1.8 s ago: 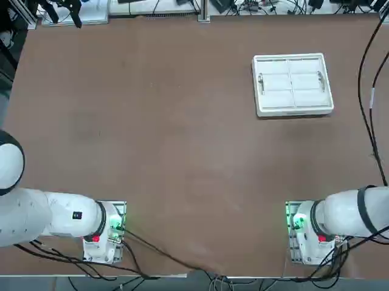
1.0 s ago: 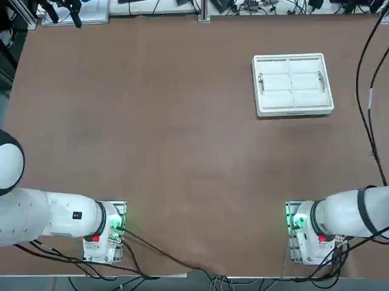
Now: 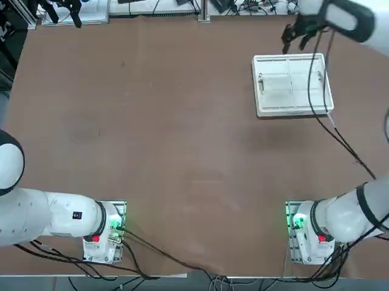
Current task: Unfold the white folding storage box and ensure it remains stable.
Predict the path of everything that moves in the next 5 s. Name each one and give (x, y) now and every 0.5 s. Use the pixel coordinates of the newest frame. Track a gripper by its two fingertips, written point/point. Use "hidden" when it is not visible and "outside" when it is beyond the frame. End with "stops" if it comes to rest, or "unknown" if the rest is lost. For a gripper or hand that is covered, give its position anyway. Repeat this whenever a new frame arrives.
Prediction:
right gripper: (284, 53)/(301, 50) (268, 63)/(283, 61) (255, 72)/(268, 72) (252, 75)/(263, 77) (251, 78)/(261, 80) (251, 80)/(261, 82) (251, 83)/(261, 84) (252, 85)/(261, 85) (254, 85)/(260, 85) (255, 83)/(260, 83) (257, 79)/(261, 79)

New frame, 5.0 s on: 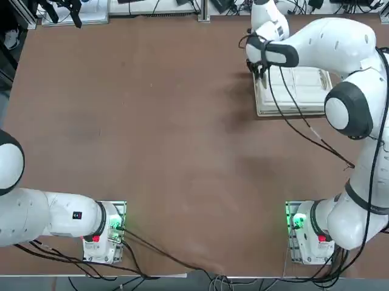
white folding storage box: (294, 83) (295, 81) (296, 79) (298, 76) (299, 74) (300, 72) (300, 69) stops
right gripper: (257, 79)/(261, 79) (258, 75)/(263, 74) (260, 71)/(265, 70) (262, 67)/(267, 66) (263, 65)/(268, 63) (264, 61)/(269, 60) (264, 57)/(269, 56) (264, 54)/(269, 53) (263, 51)/(268, 50) (263, 49)/(268, 48) (262, 48)/(268, 47)

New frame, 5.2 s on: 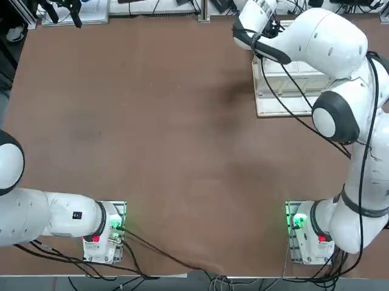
right gripper: (261, 48)/(269, 47) (259, 46)/(270, 45) (258, 47)/(269, 45) (255, 51)/(267, 50) (254, 53)/(266, 53) (254, 56)/(266, 56) (255, 59)/(265, 59) (256, 60)/(264, 60) (257, 61)/(263, 60) (259, 59)/(265, 58) (260, 60)/(267, 58)

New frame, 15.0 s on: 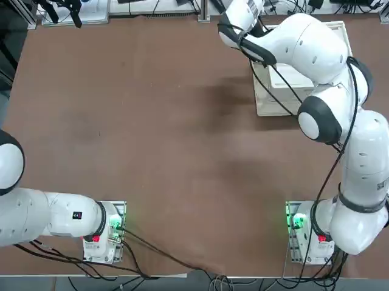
right gripper: (265, 67)/(272, 64) (264, 66)/(274, 63) (264, 64)/(276, 60) (267, 41)/(278, 49) (295, 32)/(309, 31) (315, 35)/(329, 30) (327, 48)/(336, 45) (328, 56)/(332, 54) (326, 66)/(330, 64) (326, 71)/(331, 69) (329, 76)/(334, 75)

